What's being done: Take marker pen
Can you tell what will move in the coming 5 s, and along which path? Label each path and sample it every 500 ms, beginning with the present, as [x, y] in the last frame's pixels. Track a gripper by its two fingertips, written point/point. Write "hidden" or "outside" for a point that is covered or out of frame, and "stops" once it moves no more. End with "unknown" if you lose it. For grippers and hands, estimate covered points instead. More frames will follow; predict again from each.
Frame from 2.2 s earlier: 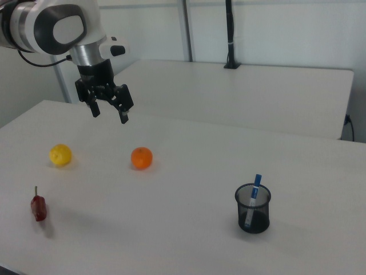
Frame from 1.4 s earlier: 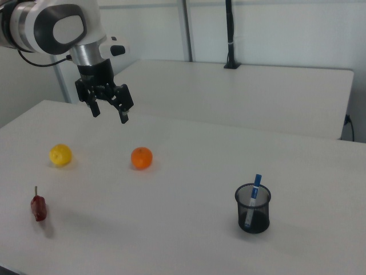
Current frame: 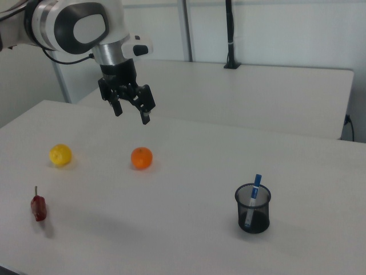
blue and white marker pen: [253, 201] [253, 201] [253, 201] [253, 201] [253, 201] [253, 201] [253, 201] [254, 196] [261, 170] [211, 156] [161, 142]
gripper: [146, 122]/[121, 115] [171, 123]/[146, 116] [215, 131]/[190, 123] [253, 147]/[231, 139] [260, 162]/[247, 156] [267, 175]/[253, 168] [268, 183]/[255, 178] [265, 181]/[260, 179] [272, 148]/[267, 147] [246, 121]/[242, 119] [176, 111]/[172, 109]

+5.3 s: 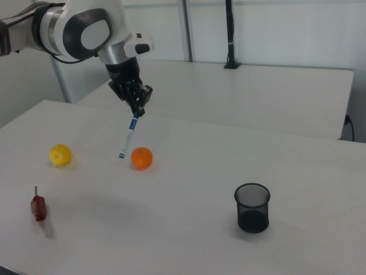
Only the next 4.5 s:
blue and white marker pen: [130, 133] [112, 152] [101, 167] [104, 176] [105, 181] stops
gripper: [143, 114]/[139, 113] [110, 140]/[106, 138] [112, 153]/[109, 152] [113, 161]/[109, 159] [120, 161]/[105, 157] [121, 149]/[100, 143] [111, 129]/[89, 123] [98, 121]/[75, 114] [98, 118]/[76, 111] [113, 113]/[89, 106]

